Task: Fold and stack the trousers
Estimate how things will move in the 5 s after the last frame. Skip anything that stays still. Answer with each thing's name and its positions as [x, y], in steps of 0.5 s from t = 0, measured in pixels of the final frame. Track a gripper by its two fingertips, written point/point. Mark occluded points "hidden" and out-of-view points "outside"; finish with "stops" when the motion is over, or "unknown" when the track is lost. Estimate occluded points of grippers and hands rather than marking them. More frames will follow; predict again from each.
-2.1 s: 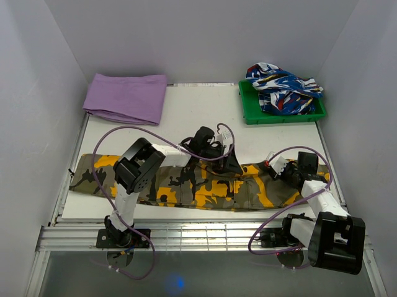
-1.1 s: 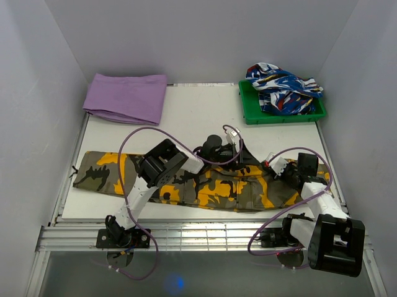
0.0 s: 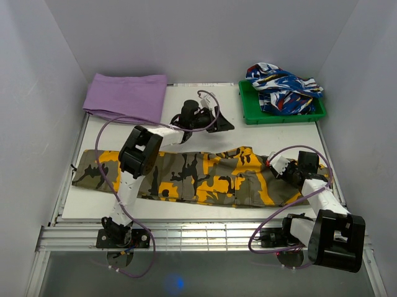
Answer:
camouflage trousers: [203, 178] [203, 178] [203, 178] [202, 171] [202, 170] stops
robot's left gripper: [229, 129]/[235, 128] [253, 139]/[259, 143] [249, 152]/[250, 152] [237, 134]/[246, 136] [181, 125]/[194, 126] [126, 170]/[141, 169] [106, 154]/[122, 153] [67, 172]/[84, 165] [77, 177]/[87, 171] [86, 176]/[91, 174] [82, 164]/[82, 164]
robot's right gripper: [292, 177]/[292, 177] [292, 177]/[292, 177] [292, 177]/[292, 177] [291, 174]/[291, 174] [298, 171]/[298, 171] [301, 169]/[301, 169] [287, 172]/[294, 166] [273, 178]/[282, 165] [274, 175]/[284, 164] [275, 176]/[285, 165] [277, 179]/[287, 169]

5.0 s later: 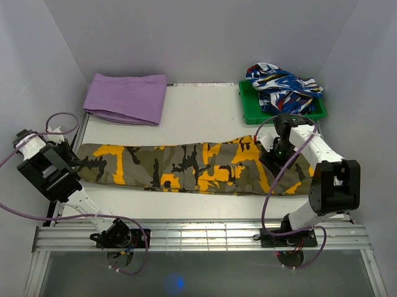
camouflage trousers: [199, 168] [199, 166] [218, 167] [224, 167] [226, 168] [226, 168] [226, 168] [226, 168] [226, 168] [226, 168] [216, 166]
robot's left gripper: [82, 164]/[82, 164] [96, 144]/[96, 144] [167, 150]/[167, 150] [196, 152]/[196, 152] [206, 166]/[206, 166] [210, 165]/[210, 165] [207, 160]/[222, 159] [120, 140]/[131, 134] [130, 171]/[135, 165] [144, 168]/[146, 164] [135, 164]/[135, 164]
robot's right gripper: [277, 179]/[287, 169] [284, 178]/[295, 168] [289, 182]/[300, 172] [289, 185]/[301, 175] [289, 185]/[301, 176] [290, 190]/[301, 181] [290, 190]/[301, 181] [285, 183]/[297, 173] [285, 178]/[298, 169] [290, 180]/[302, 172] [288, 173]/[295, 170]

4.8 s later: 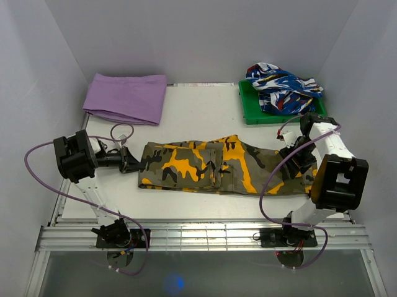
camouflage trousers: [225, 168] [203, 165] [195, 162] [188, 159] [181, 156] [192, 156] [200, 158] [207, 160] [210, 160] [214, 160] [215, 160]
robot's left gripper: [144, 168]/[144, 168] [121, 164]/[121, 164] [103, 141]/[103, 141] [113, 133]/[113, 133] [125, 120]/[125, 120] [163, 114]/[163, 114] [202, 129]/[202, 129] [226, 149]/[226, 149] [238, 159]/[238, 159] [247, 155]/[247, 155] [251, 158]/[251, 158]
robot's right gripper: [292, 178]/[301, 173] [282, 172]/[287, 170] [281, 168]/[292, 165] [266, 159]/[268, 160] [250, 175]/[250, 175] stops

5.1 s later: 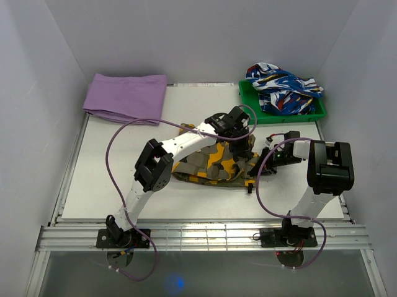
camouflage trousers: [215, 160] [217, 159] [221, 159] [227, 160] stops
robot's left gripper: [251, 158]/[251, 158] [257, 158]/[257, 158] [253, 162]/[260, 161] [237, 149]/[251, 146] [191, 141]/[195, 138] [191, 174]/[193, 171] [185, 160]/[189, 155] [195, 123]/[198, 121] [193, 134]/[198, 130] [153, 106]/[165, 101] [146, 143]/[156, 132]
robot's right gripper: [250, 173]/[250, 173] [251, 173]/[251, 173] [253, 172]/[254, 172] [278, 161]/[280, 161] [252, 153]/[257, 153] [247, 173]/[252, 178] [247, 171]/[251, 175] [249, 145]/[254, 145] [249, 146]/[254, 148] [216, 150]/[223, 137] [198, 180]/[204, 167]

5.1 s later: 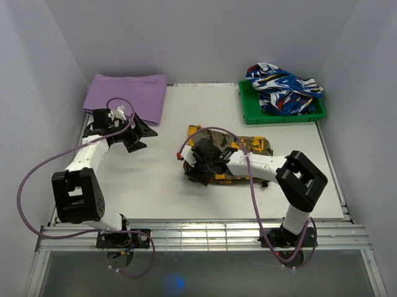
camouflage trousers: [228, 158] [228, 158] [228, 158] [226, 158] [224, 158] [223, 158] [223, 158] [223, 157] [222, 157] [221, 157] [218, 155]
robot's left gripper: [146, 145]/[156, 134] [146, 149]/[156, 138] [147, 151]/[157, 140] [157, 160]/[168, 149] [179, 165]/[190, 155] [181, 169]/[193, 159] [186, 170]/[196, 158] [186, 175]/[196, 162] [188, 170]/[196, 158] [189, 165]/[193, 160] [183, 165]/[186, 160]
robot's right gripper: [198, 180]/[204, 167] [200, 176]/[206, 162] [211, 189]/[215, 173] [206, 174]/[206, 173] [202, 170]/[203, 169] [203, 168]/[204, 168] [203, 169]/[203, 168] [202, 167]/[202, 166] [200, 168]/[201, 167] [201, 168]/[202, 168] [227, 153]/[240, 148]

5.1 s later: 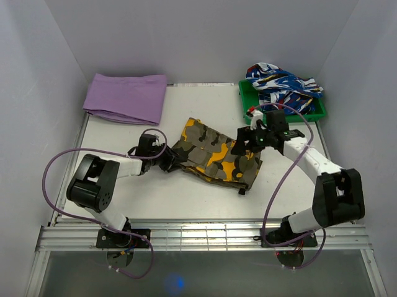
camouflage trousers: [217, 155] [213, 151] [212, 150] [210, 143] [202, 132] [168, 96] [138, 84] [126, 88] [121, 92] [116, 96] [116, 96]
robot's left gripper: [182, 164]/[185, 159] [180, 162]/[183, 157] [180, 162]/[183, 157] [180, 153]/[184, 149] [173, 142]/[178, 141] [136, 103]/[141, 101] [98, 91]/[102, 88] [94, 97]/[98, 95] [88, 107]/[91, 103] [85, 126]/[90, 111] [81, 130]/[94, 117]
robot's right gripper: [230, 152]/[243, 149] [238, 177]/[249, 189] [238, 170]/[243, 176] [237, 159]/[238, 160] [224, 145]/[225, 145] [197, 114]/[198, 113] [162, 97]/[163, 97] [156, 107]/[157, 106] [157, 104]/[168, 99] [175, 88]/[189, 82] [184, 85]/[199, 77]

